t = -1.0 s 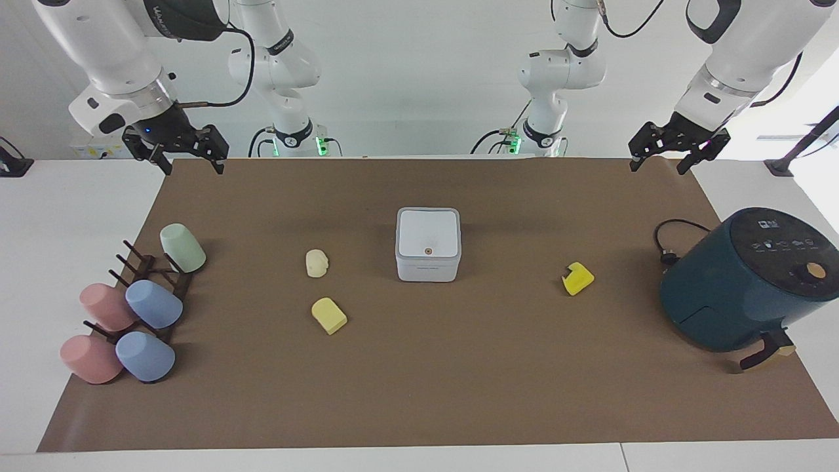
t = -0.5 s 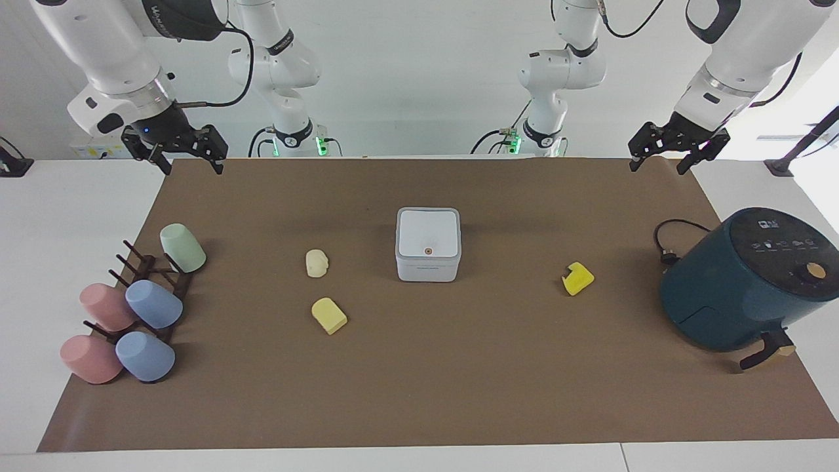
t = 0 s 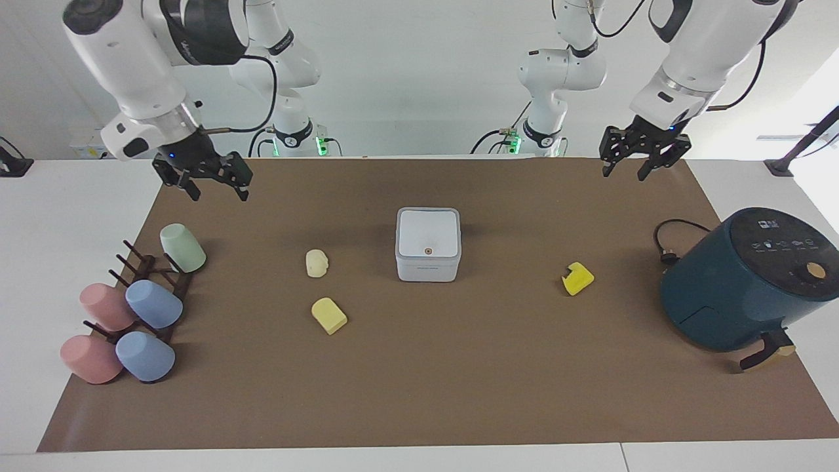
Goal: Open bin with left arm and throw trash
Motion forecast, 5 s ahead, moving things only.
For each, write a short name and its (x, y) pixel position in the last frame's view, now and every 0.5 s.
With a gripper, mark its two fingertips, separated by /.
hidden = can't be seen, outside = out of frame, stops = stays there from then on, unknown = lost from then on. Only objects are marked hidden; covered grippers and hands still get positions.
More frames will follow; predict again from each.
cream trash piece: (316, 264) (316, 264) (316, 264) (317, 264) (328, 252) (351, 238) (381, 237) (428, 237) (441, 243) stops
robot's left gripper: (606, 173)/(641, 177) (521, 206)/(522, 206) (443, 237)/(444, 237) (430, 253)/(431, 253) (430, 249)/(431, 249) (473, 212)/(474, 212) (537, 198)/(557, 197) (597, 195)/(638, 195) (628, 188)/(672, 188) (615, 234)/(657, 234) (574, 276)/(611, 277)
robot's right gripper: (200, 197)/(244, 197) (282, 260)/(320, 259) (290, 271)/(325, 269) (308, 270)/(328, 269) (320, 258)/(326, 258) (346, 244)/(349, 245) (380, 248)/(382, 250) (422, 243)/(427, 245) (402, 240)/(427, 249) (334, 279)/(372, 271) (315, 323)/(351, 307)

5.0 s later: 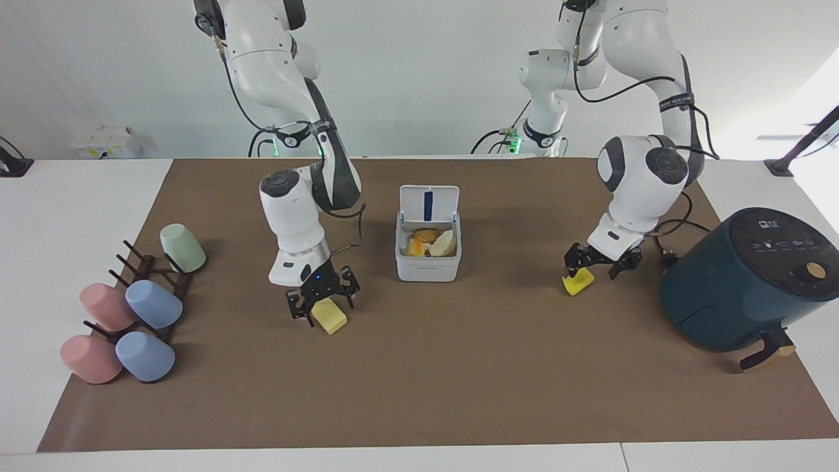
pale yellow trash piece: (329, 315) (329, 315) (330, 314) (335, 309) (338, 286) (368, 264) (426, 244) (440, 241) stops
bright yellow trash piece: (577, 278) (573, 279) (564, 269) (485, 246) (431, 230) (422, 232) stops
robot's left gripper: (573, 277)/(610, 278) (561, 284)/(584, 283) (566, 268)/(567, 268) (481, 247)/(482, 247) (419, 226)/(427, 227) (436, 223)/(473, 226) (534, 213)/(572, 212) (605, 205)/(646, 205) (644, 185)/(688, 184) (644, 182)/(688, 181) (638, 178)/(682, 177)
robot's right gripper: (314, 324)/(350, 308) (308, 328)/(344, 312) (313, 320)/(345, 306) (327, 306)/(334, 302) (334, 273)/(339, 272) (371, 256)/(374, 258) (441, 236)/(443, 238) (444, 228)/(450, 235) (432, 219)/(447, 242) (373, 231)/(401, 247) (251, 205)/(294, 212)

